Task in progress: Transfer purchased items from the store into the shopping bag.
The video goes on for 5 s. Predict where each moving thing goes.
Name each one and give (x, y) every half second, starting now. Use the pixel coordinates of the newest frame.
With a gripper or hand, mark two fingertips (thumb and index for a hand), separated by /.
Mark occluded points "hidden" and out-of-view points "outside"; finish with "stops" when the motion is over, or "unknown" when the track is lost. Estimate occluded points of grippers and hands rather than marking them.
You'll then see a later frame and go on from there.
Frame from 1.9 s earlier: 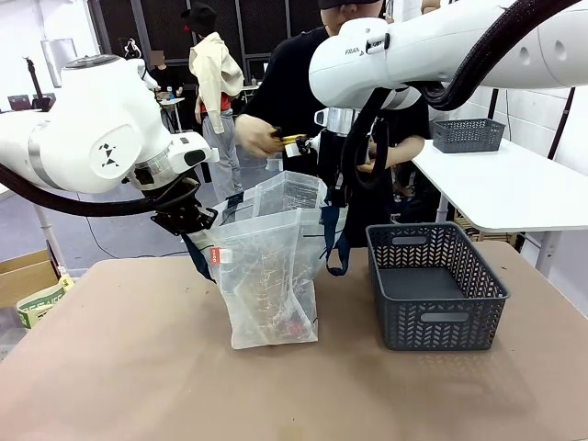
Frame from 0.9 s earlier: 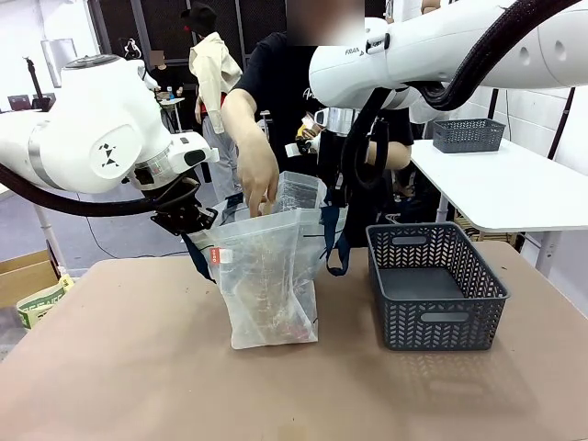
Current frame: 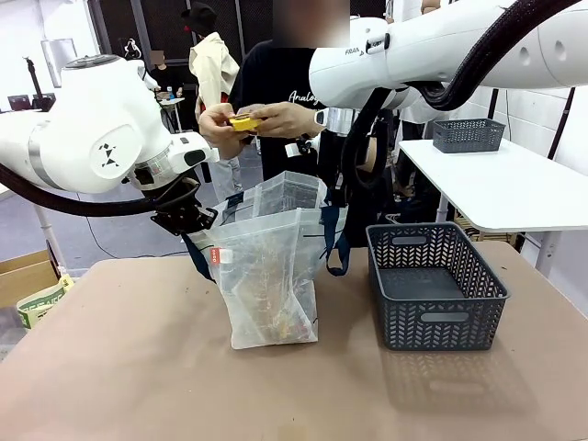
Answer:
yellow tape measure: (243, 122) (216, 128) (239, 167) (253, 230) (277, 322) stops
roll of clear tape: (253, 118) (264, 126) (275, 201) (300, 289) stops
hand on the left: (232, 115)/(234, 128) (210, 118)/(199, 127) (237, 154)/(226, 158) (264, 213)/(255, 218) (282, 133)/(290, 141) (275, 201)/(267, 213) (279, 201)/(272, 213) (277, 202)/(269, 214) (273, 202)/(266, 215) (271, 202)/(264, 215) (268, 202)/(262, 216)
hand on the right: (240, 111)/(251, 115) (264, 102)/(263, 114) (267, 179)/(262, 187) (283, 133)/(270, 151) (300, 129)/(285, 136) (404, 229)/(411, 244) (409, 226)/(413, 243) (394, 230)/(400, 243) (391, 230)/(396, 242) (398, 228)/(401, 242) (405, 226)/(405, 241)

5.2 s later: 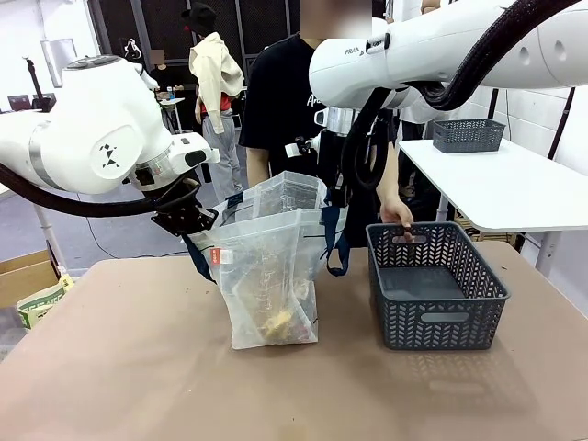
dark gray plastic basket: (435, 286) (440, 261) (445, 237) (444, 219) (450, 197) (461, 175) (471, 167) (481, 162) (491, 156) (504, 153) (516, 151)
hand on the left: (267, 202)/(261, 216) (306, 197)/(304, 213) (344, 192)/(347, 210) (370, 179)/(377, 206) (386, 172)/(395, 200) (404, 164)/(415, 187) (419, 159)/(428, 180) (433, 156)/(438, 174) (447, 152)/(448, 168) (461, 147)/(462, 163) (476, 141)/(476, 160)
hand on the right: (408, 225)/(407, 241) (408, 206)/(408, 222) (408, 188)/(409, 204) (404, 175)/(407, 192) (402, 164)/(407, 176) (419, 143)/(416, 154) (430, 138)/(426, 149) (439, 138)/(436, 148) (448, 138)/(446, 147) (459, 136)/(458, 145) (472, 133)/(470, 142)

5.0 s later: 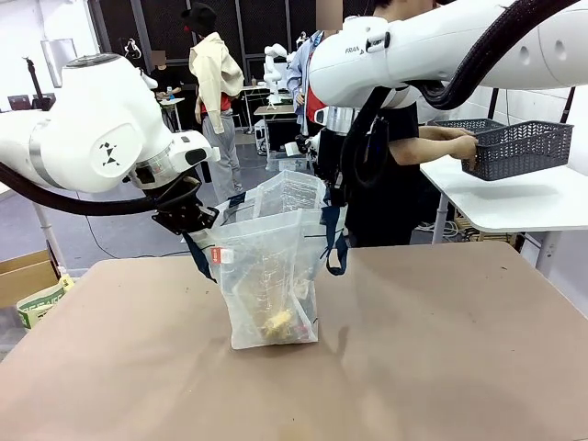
translucent shopping bag with blue handles: (270, 260) (272, 259) (274, 259) (275, 262) (275, 263) (276, 265) (276, 267) (276, 268) stops
dark gray plastic basket: (516, 151) (525, 149) (530, 159) (530, 166) stops
yellow tape measure: (277, 322) (280, 323) (283, 325) (286, 326) (287, 326) (289, 325) stops
hand on the left: (476, 141)/(476, 160) (487, 141)/(492, 160) (495, 148)/(510, 165) (500, 154)/(516, 168) (501, 158)/(518, 173) (444, 201)/(448, 215) (379, 245)/(377, 257) (364, 246)/(372, 257) (360, 245)/(370, 256) (369, 244)/(380, 254) (400, 246)/(407, 256)
hand on the right: (472, 133)/(470, 142) (482, 130)/(480, 138) (489, 135)/(485, 142) (493, 141)/(488, 147) (496, 142)/(490, 148) outside outside outside outside outside outside
robot's left gripper: (205, 247)/(204, 247) (219, 238)/(218, 238) (235, 236)/(234, 236) (251, 233)/(250, 233) (252, 234)/(252, 234) (261, 234)/(261, 234) (265, 234)/(264, 234) (266, 235)/(265, 235) (275, 237)/(274, 237) stops
robot's right gripper: (338, 223)/(338, 223) (327, 216)/(327, 217) (311, 214)/(311, 214) (293, 210)/(293, 210) (293, 211)/(293, 211) (289, 212)/(289, 212) (276, 208)/(276, 208) (277, 209)/(276, 209) (273, 209)/(273, 209) stops

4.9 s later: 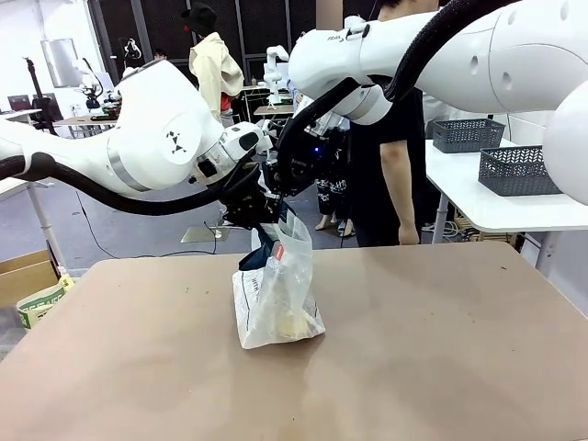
dark gray plastic basket: (468, 135) (468, 135) (468, 135) (468, 135) (471, 135) (484, 135) (496, 141) (501, 150) stops
hand on the left: (401, 246)/(408, 256) (397, 244)/(406, 253) (393, 242)/(403, 249) (389, 238)/(399, 243) (390, 236)/(399, 241) (393, 237)/(402, 242) (393, 238)/(402, 243) (394, 239)/(403, 244) (398, 242)/(407, 248) (390, 244)/(400, 252) (378, 244)/(388, 251)
hand on the right: outside outside (441, 122)/(440, 139) (443, 124)/(442, 143) (447, 123)/(447, 143) (456, 123)/(455, 144) (466, 130)/(464, 151) (468, 136)/(468, 157) (467, 138)/(467, 161) (455, 135)/(451, 164) outside
robot's left gripper: (279, 237)/(278, 238) (280, 236)/(280, 236) (281, 234)/(279, 234) (288, 223)/(268, 228) (292, 209)/(257, 221) (297, 210)/(261, 223) (305, 211)/(269, 225) (306, 212)/(271, 226) (299, 223)/(270, 231) (288, 225)/(276, 229) (277, 228)/(276, 228)

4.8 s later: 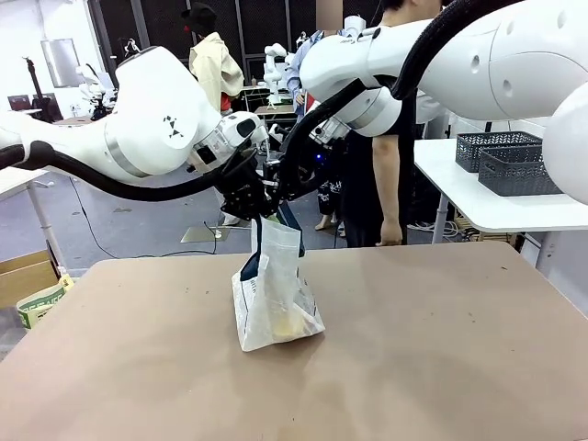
yellow tape measure: (289, 325) (288, 326) (288, 326) (288, 326) (288, 326) (288, 326) (288, 326) (288, 326) (288, 326) (287, 326) (280, 318)
hand on the left: (377, 244)/(387, 252) (380, 243)/(390, 250) (389, 246)/(397, 254) (385, 245)/(394, 253) (385, 245)/(393, 253) (379, 240)/(386, 247) (339, 220)/(342, 234) (336, 216)/(339, 231) stops
robot's right gripper: (264, 211)/(264, 211) (264, 212)/(263, 212) (265, 212)/(262, 211) (277, 203)/(260, 193) (309, 188)/(280, 169) (351, 192)/(322, 180) (403, 181)/(389, 182) (398, 168)/(391, 183) stops

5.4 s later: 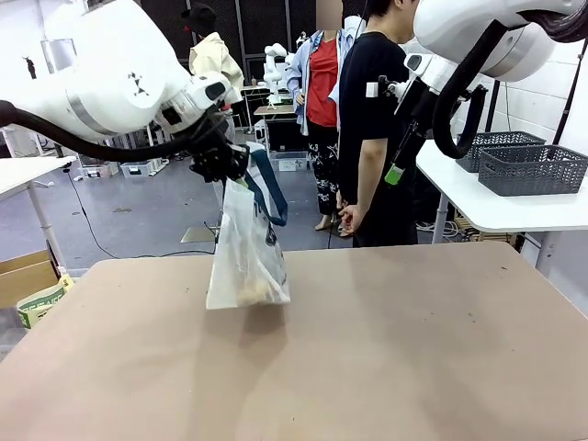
translucent shopping bag with blue handles: (248, 233) (214, 230) (179, 227) (142, 229) (103, 248) (93, 258) (91, 272) (89, 277) stops
yellow tape measure: (254, 293) (221, 289) (189, 285) (152, 288) (103, 314) (94, 322) (95, 335) (95, 340) stops
robot's left gripper: (248, 195)/(247, 195) (208, 165)/(206, 166) (167, 168)/(166, 168) (129, 183)/(128, 183) (88, 206)/(87, 206) (76, 220)/(75, 220) (74, 232)/(73, 232) (72, 238)/(71, 238) (72, 239)/(71, 238) (76, 236)/(65, 235) (78, 220)/(54, 217)

